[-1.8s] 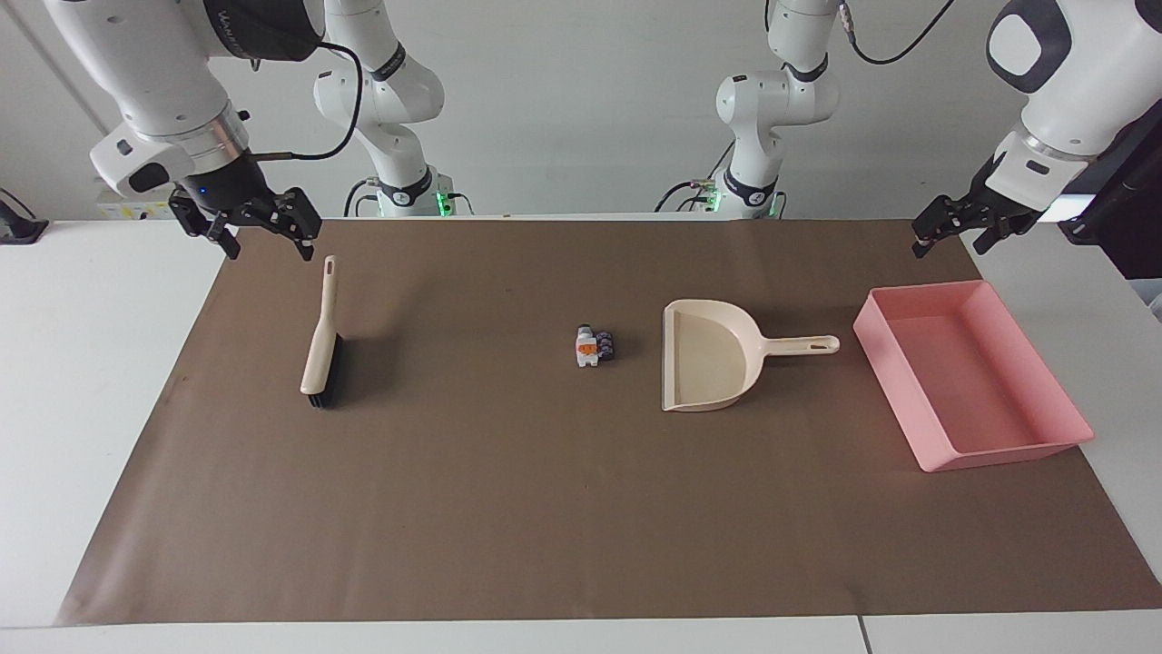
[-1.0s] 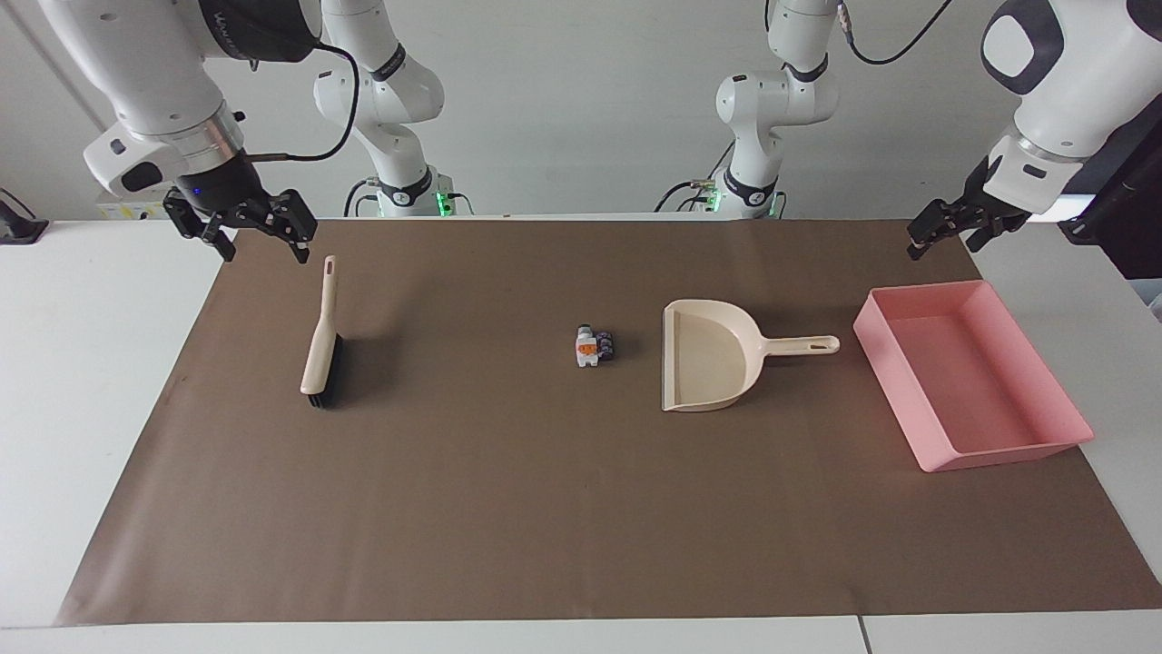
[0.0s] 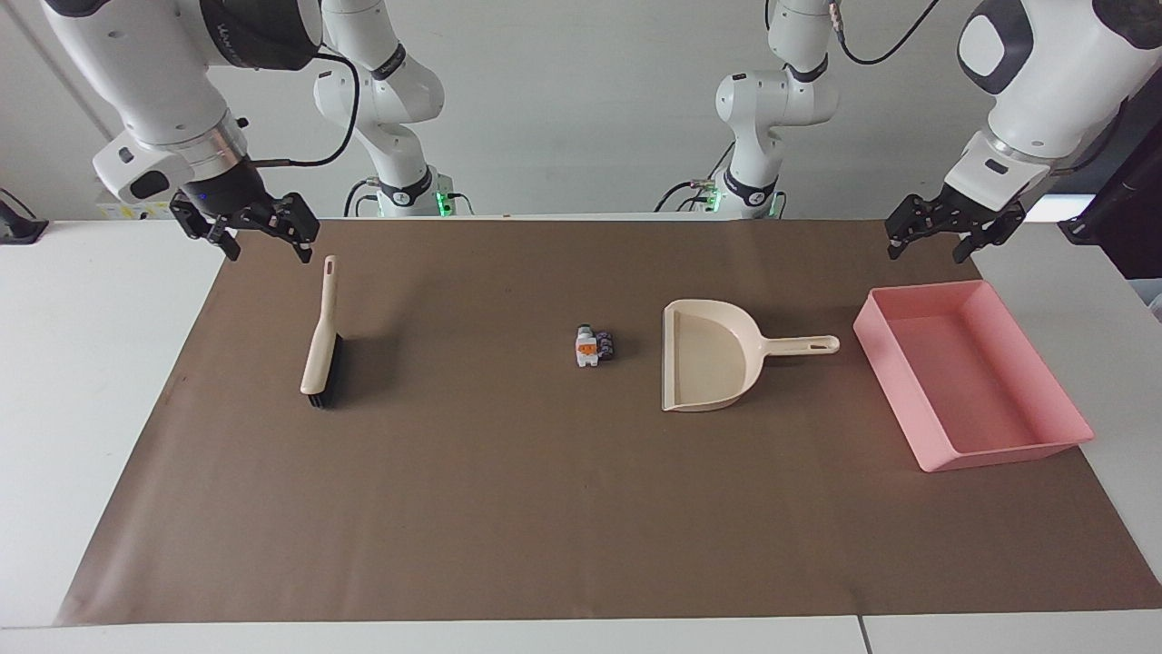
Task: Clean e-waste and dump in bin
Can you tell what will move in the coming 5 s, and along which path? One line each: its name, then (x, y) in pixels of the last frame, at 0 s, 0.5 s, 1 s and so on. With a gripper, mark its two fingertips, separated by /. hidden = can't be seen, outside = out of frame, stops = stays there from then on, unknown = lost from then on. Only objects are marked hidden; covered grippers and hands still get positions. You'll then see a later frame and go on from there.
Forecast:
beige hand brush: (323, 349) (323, 349) (323, 349) (323, 349) (323, 349) (323, 349) (323, 349) (325, 349) (334, 345) (426, 321) (509, 302)
beige dustpan: (719, 354) (719, 354) (719, 354) (719, 354) (719, 354) (719, 354) (719, 362) (724, 362) (721, 353) (706, 349) (692, 345)
robot's left gripper: (897, 254)/(957, 256) (896, 256)/(959, 281) (854, 279)/(895, 320) (810, 314)/(830, 354) (787, 330)/(799, 367) (779, 333)/(790, 367) (781, 345)/(786, 359) (785, 341)/(791, 355) (785, 325)/(791, 339) (772, 322)/(777, 336) (753, 322)/(758, 336)
robot's right gripper: (237, 256)/(304, 258) (259, 280)/(318, 283) (287, 304)/(338, 304) (299, 306)/(347, 304) (305, 300)/(351, 297) (305, 301)/(348, 298) (309, 301)/(348, 299) (326, 302)/(344, 301) (339, 297)/(351, 297) (427, 271)/(441, 271) (501, 255)/(513, 255)

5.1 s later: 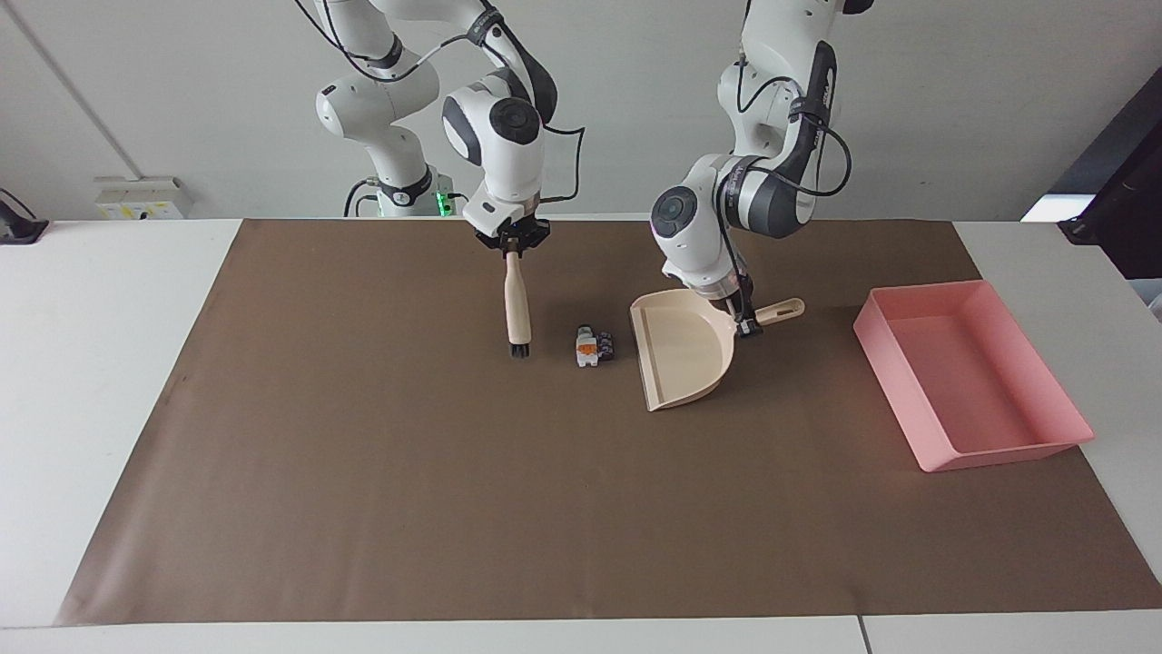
beige hand brush: (517, 302) (532, 312) (544, 325) (574, 327) (613, 321) (656, 313) (633, 293) (523, 295) (381, 329) (315, 349) (299, 358)
beige dustpan: (690, 343) (687, 337) (686, 336) (686, 336) (686, 336) (685, 337) (682, 343) (682, 347) (704, 342) (794, 332) (900, 320)
white and orange electrical switch: (586, 347) (586, 347) (586, 347) (598, 344) (635, 335) (677, 332) (669, 336) (664, 339) (688, 335) (775, 325) (880, 314)
small black electronic component: (605, 345) (605, 345) (605, 345) (615, 343) (651, 336) (694, 339) (684, 347) (690, 354) (731, 355) (822, 347) (929, 333)
robot's left gripper: (751, 318)/(756, 332) (746, 311)/(750, 325) (746, 311)/(750, 325) (745, 310)/(750, 325) (746, 310)/(751, 324) (746, 310)/(751, 324) (739, 323)/(743, 337) (742, 333)/(746, 347) (767, 330)/(772, 344) (861, 321)/(869, 336) (977, 300)/(988, 315)
robot's right gripper: (506, 256)/(519, 256) (520, 266)/(532, 266) (530, 279)/(543, 278) (549, 282)/(561, 281) (595, 279)/(607, 278) (650, 269)/(661, 265) (630, 245)/(643, 243) (521, 241)/(535, 241) (376, 269)/(391, 268) (312, 299)/(326, 299) (301, 309)/(315, 308)

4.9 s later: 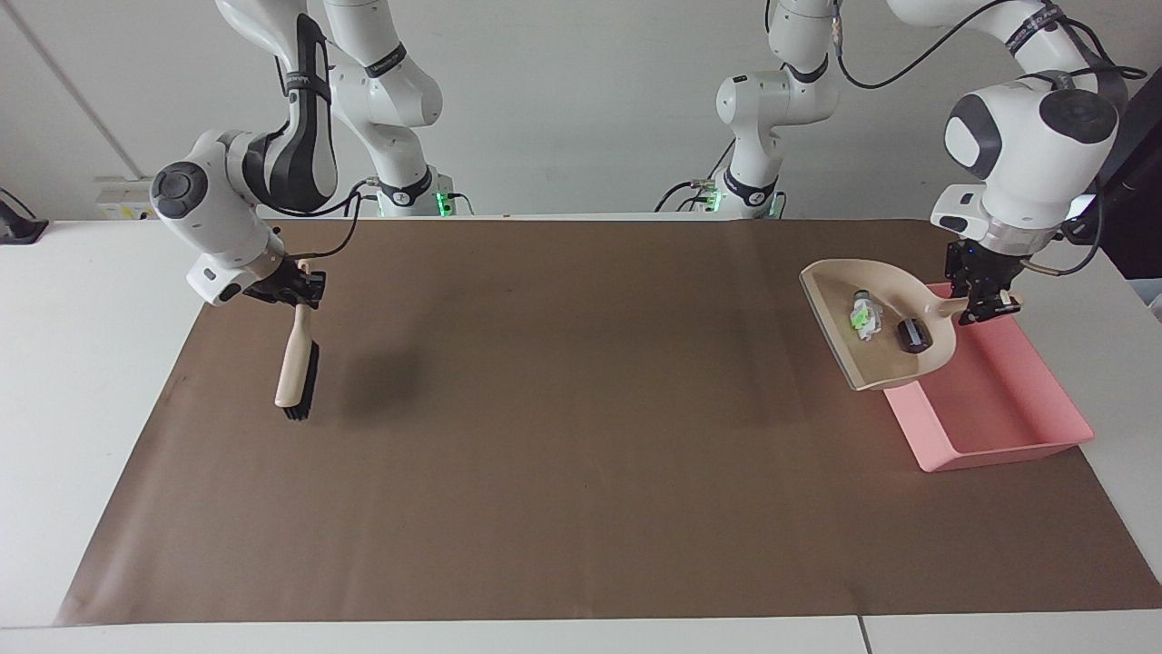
beige dustpan: (884, 322) (959, 313) (1013, 320) (1033, 338) (1038, 342) (1051, 329) (1048, 308) (950, 307) (816, 322) (721, 342) (669, 353)
white and orange electrical switch: (864, 316) (942, 308) (990, 315) (970, 341) (931, 356) hidden hidden hidden hidden hidden hidden
small black electronic component: (913, 336) (992, 322) (1029, 324) (1000, 339) (943, 345) (914, 347) (920, 347) hidden (919, 347) stops
robot's left gripper: (956, 305)/(967, 321) (1039, 284)/(1053, 298) (1092, 277)/(1107, 291) (1116, 293)/(1132, 307) (1117, 291)/(1132, 307) (1149, 266)/outside (1160, 244)/outside (1041, 269)/(1051, 287) (878, 303)/(882, 320) (785, 329)/(787, 344) (731, 342)/(733, 356)
robot's right gripper: (301, 307)/(315, 306) (307, 309)/(320, 308) (310, 309)/(324, 308) (298, 309)/(332, 305) (250, 309)/(310, 302) (201, 260)/(267, 265) (207, 237)/(268, 251) (227, 239)/(291, 250) stops

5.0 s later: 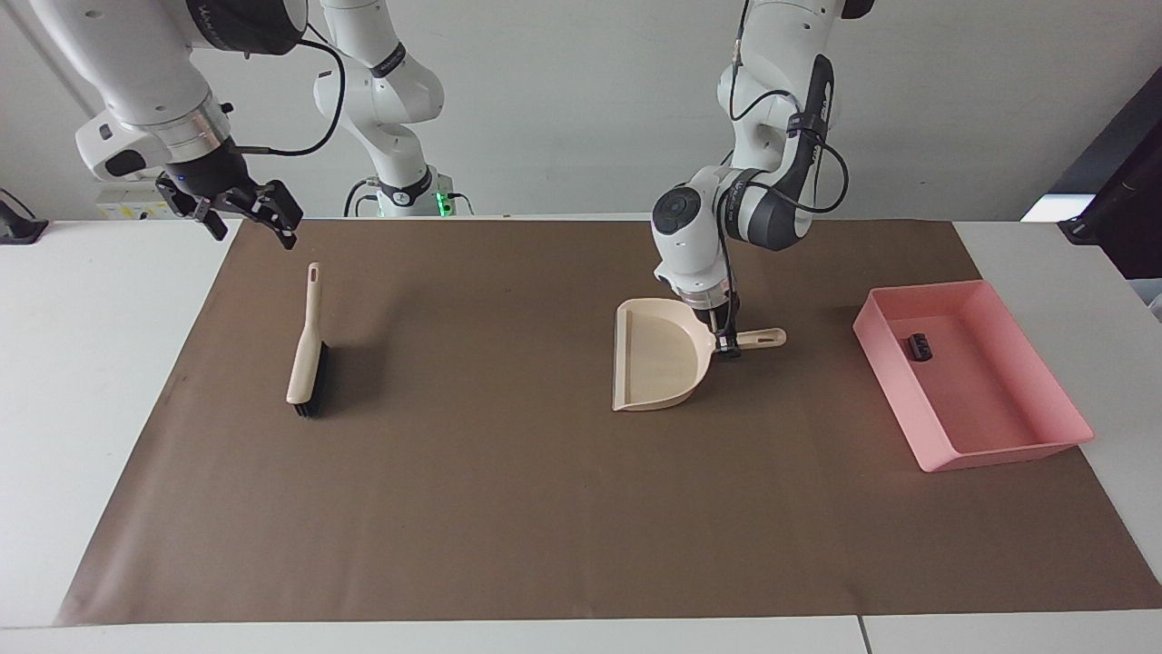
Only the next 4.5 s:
robot's left gripper: (731, 341)/(733, 355) (740, 348)/(743, 363) (744, 340)/(749, 364) (770, 301)/(812, 324) (808, 308)/(862, 311) (887, 271)/(944, 266) (934, 241)/(992, 235) (937, 243)/(996, 237) (931, 241)/(992, 239) (909, 238)/(971, 239)

